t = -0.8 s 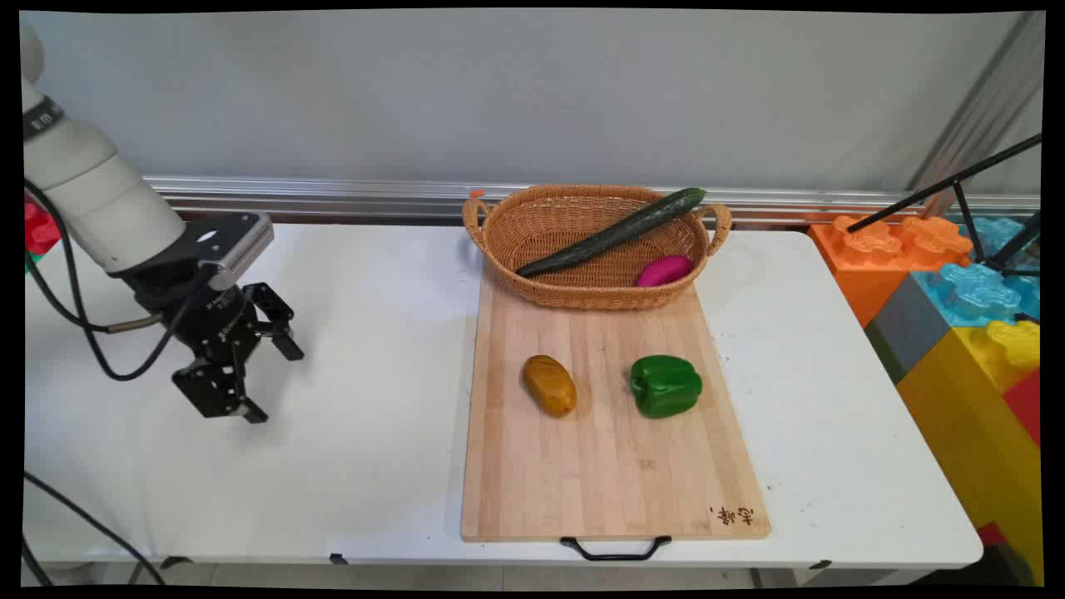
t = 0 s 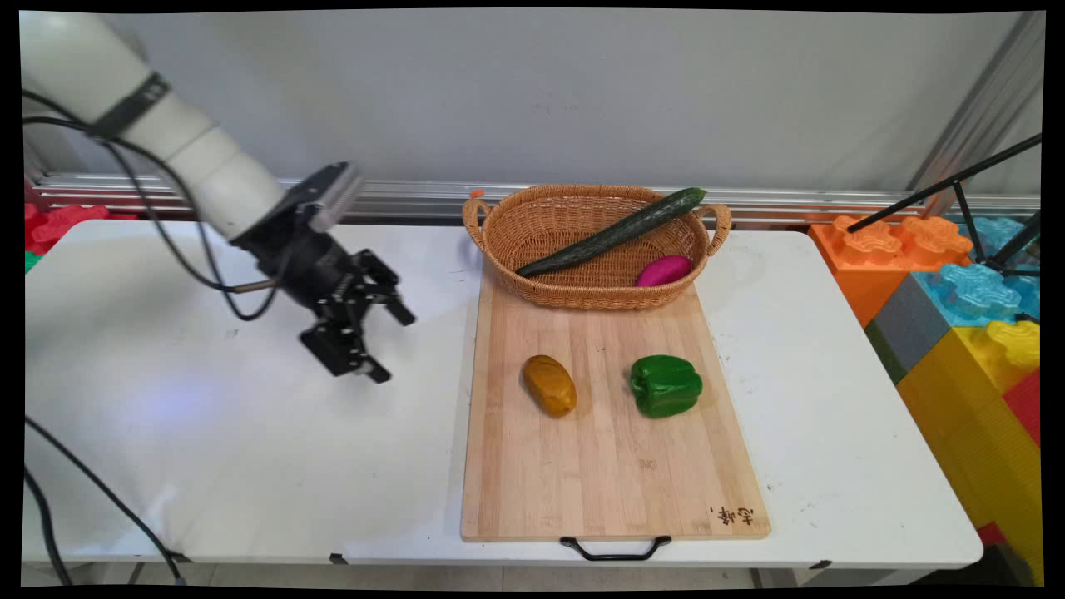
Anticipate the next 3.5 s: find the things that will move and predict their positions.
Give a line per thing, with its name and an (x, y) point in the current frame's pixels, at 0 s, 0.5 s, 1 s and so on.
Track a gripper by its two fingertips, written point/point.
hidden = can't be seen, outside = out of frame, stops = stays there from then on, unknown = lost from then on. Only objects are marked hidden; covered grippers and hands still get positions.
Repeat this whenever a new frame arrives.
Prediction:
yellow potato: (549, 384) (549, 384) (550, 384) (556, 382) (565, 375) (587, 323) (605, 245) (591, 186)
black robot gripper: (383, 378)/(409, 321) (466, 384)/(499, 327) (531, 393)/(570, 337) (544, 403)/(589, 358) (561, 401)/(591, 371) (586, 350)/(606, 313) (608, 269)/(610, 226) (599, 208)/(591, 173)

